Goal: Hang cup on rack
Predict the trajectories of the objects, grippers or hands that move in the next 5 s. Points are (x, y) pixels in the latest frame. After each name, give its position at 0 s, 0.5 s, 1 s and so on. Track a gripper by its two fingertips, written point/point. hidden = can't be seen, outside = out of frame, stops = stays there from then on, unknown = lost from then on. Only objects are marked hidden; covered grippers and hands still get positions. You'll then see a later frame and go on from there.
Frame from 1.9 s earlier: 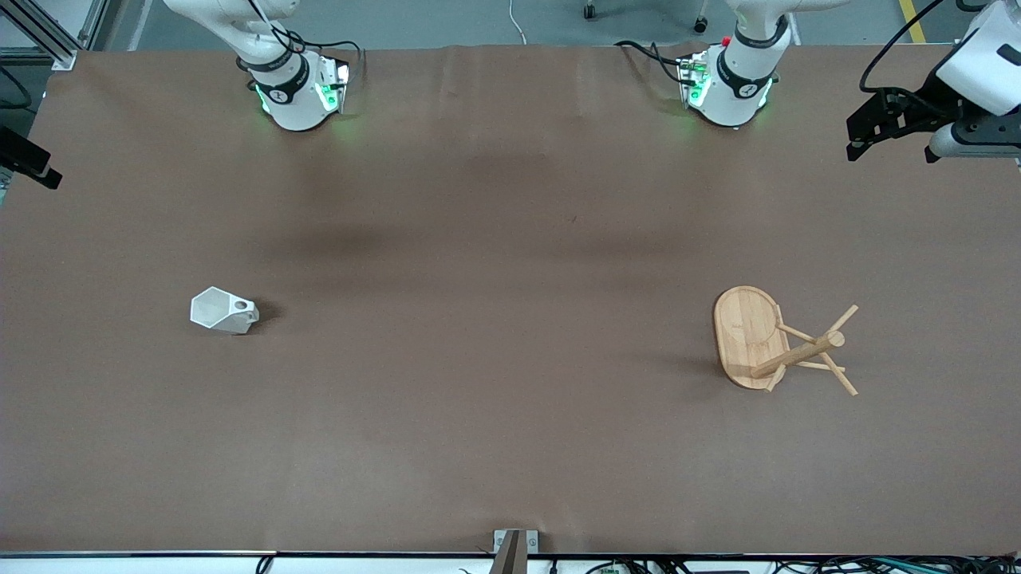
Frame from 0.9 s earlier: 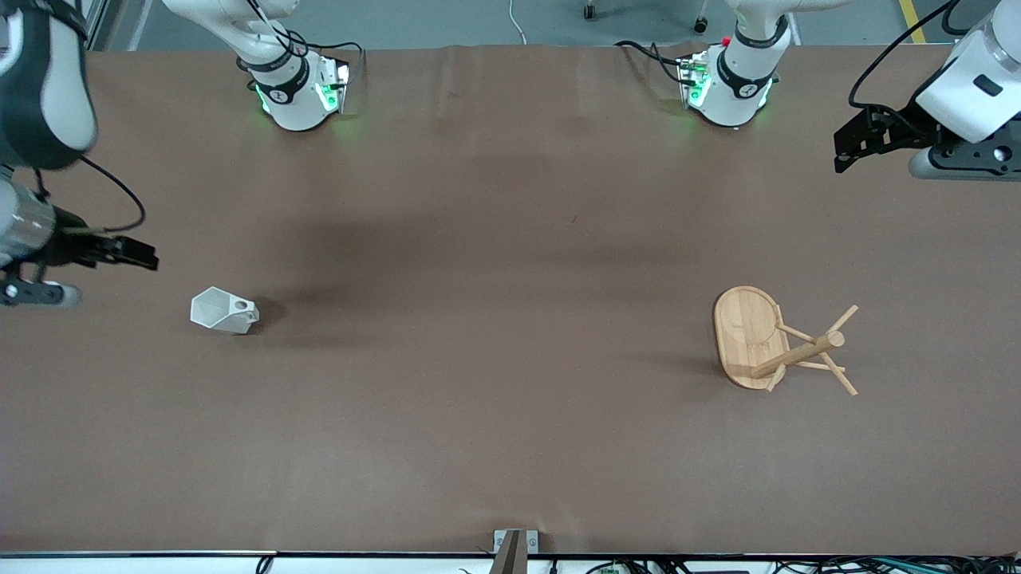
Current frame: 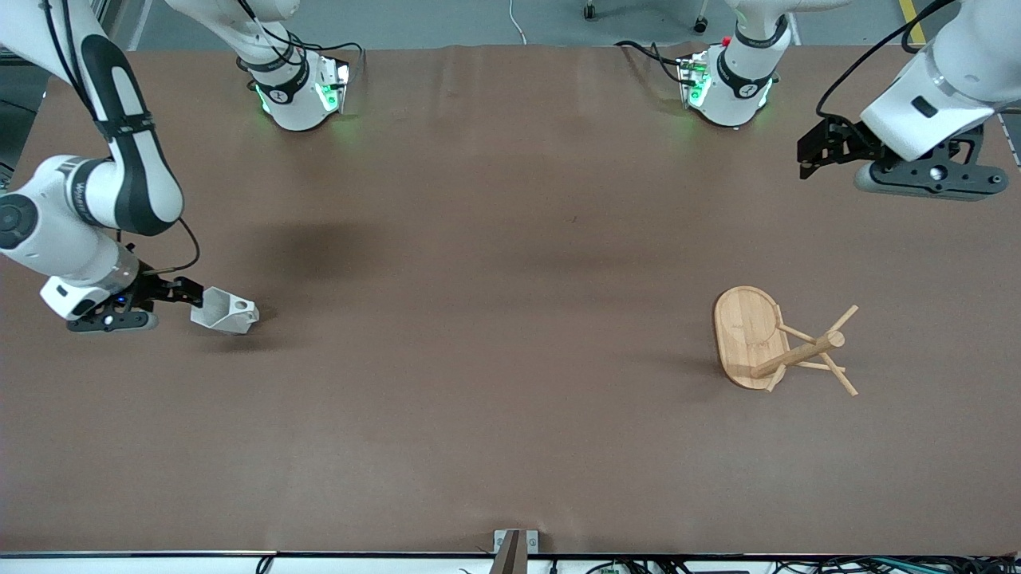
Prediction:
white faceted cup: (223, 311) (223, 311) (226, 311) (254, 297) (344, 256) (441, 196) (470, 155) (468, 143) (466, 142) (467, 143) (475, 155)
robot's left gripper: (804, 174)/(873, 180) (777, 176)/(842, 186) (766, 175)/(830, 187) (714, 162)/(776, 181) (595, 139)/(648, 172) (509, 112)/(548, 159) (484, 120)/(513, 170) (472, 103)/(498, 155) (471, 110)/(495, 159) (473, 117)/(493, 158) (480, 127)/(501, 167)
robot's right gripper: (152, 307)/(198, 303) (179, 311)/(214, 308) (205, 315)/(213, 314) (212, 310)/(213, 309) (329, 268)/(330, 267) (447, 209)/(449, 208) (467, 162)/(468, 161) (472, 150)/(472, 149) (473, 149)/(473, 147) (473, 148)/(473, 147) (442, 175)/(452, 162)

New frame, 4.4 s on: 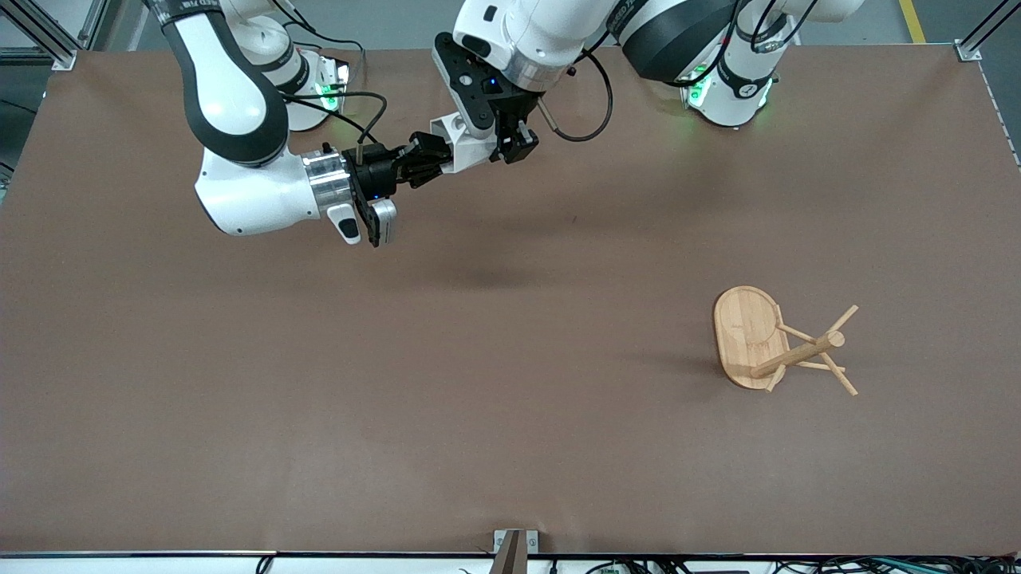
white faceted cup: (466, 142) (472, 151) (494, 181) (541, 227) (604, 280) (684, 296) (723, 307) (741, 314) (753, 321) (761, 328) (768, 335)
robot's left gripper: (473, 117)/(493, 157) (479, 126)/(500, 166) (502, 154)/(527, 191) (533, 196)/(574, 217) (595, 249)/(636, 266) (674, 266)/(713, 283) (712, 280)/(752, 293) (726, 290)/(765, 299) (737, 300)/(776, 309) (754, 309)/(794, 319) (755, 313)/(796, 321)
robot's right gripper: (473, 148)/(473, 147) (455, 168)/(462, 157) (292, 231)/(328, 217) (119, 240)/(174, 238) (28, 197)/(91, 202) (20, 193)/(85, 199) (14, 192)/(80, 198) (9, 186)/(76, 192) (9, 184)/(76, 190) (10, 176)/(75, 183) (14, 175)/(77, 182)

